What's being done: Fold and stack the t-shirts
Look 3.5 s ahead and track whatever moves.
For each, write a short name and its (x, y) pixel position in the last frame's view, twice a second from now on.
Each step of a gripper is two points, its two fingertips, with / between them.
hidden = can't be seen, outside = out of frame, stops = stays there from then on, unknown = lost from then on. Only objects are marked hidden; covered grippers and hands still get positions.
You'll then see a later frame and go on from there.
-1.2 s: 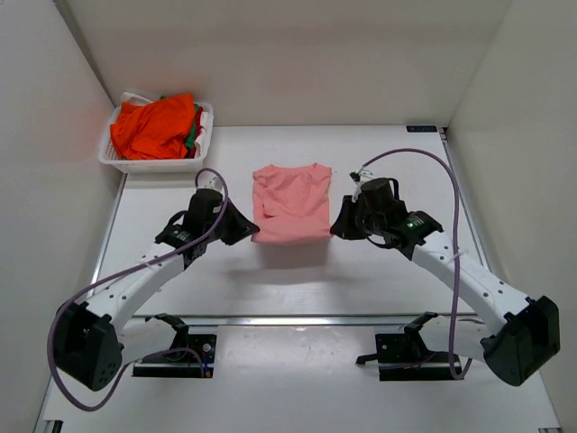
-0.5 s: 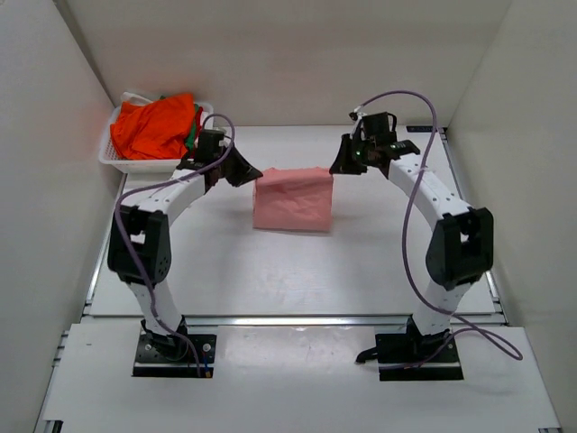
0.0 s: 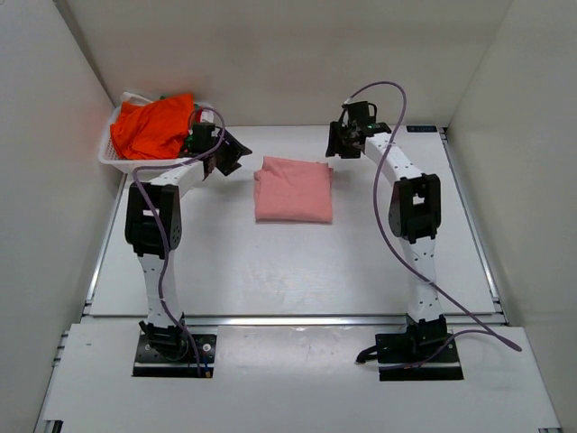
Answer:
pink t-shirt: (293, 190) (293, 190) (307, 184) (409, 170) (419, 159) (424, 153) stops
robot's left gripper: (241, 165)/(251, 152) (243, 190)/(253, 178) (226, 185)/(236, 173) (233, 193)/(242, 182) (237, 205)/(248, 195) (238, 211)/(249, 200) (217, 212)/(237, 199) (216, 260)/(239, 254)
robot's right gripper: (328, 155)/(342, 157) (312, 188)/(331, 194) (314, 182)/(317, 182) (436, 173)/(439, 173) (438, 157)/(442, 157) (426, 147)/(445, 146) (439, 124)/(474, 131) (368, 220)/(402, 218)

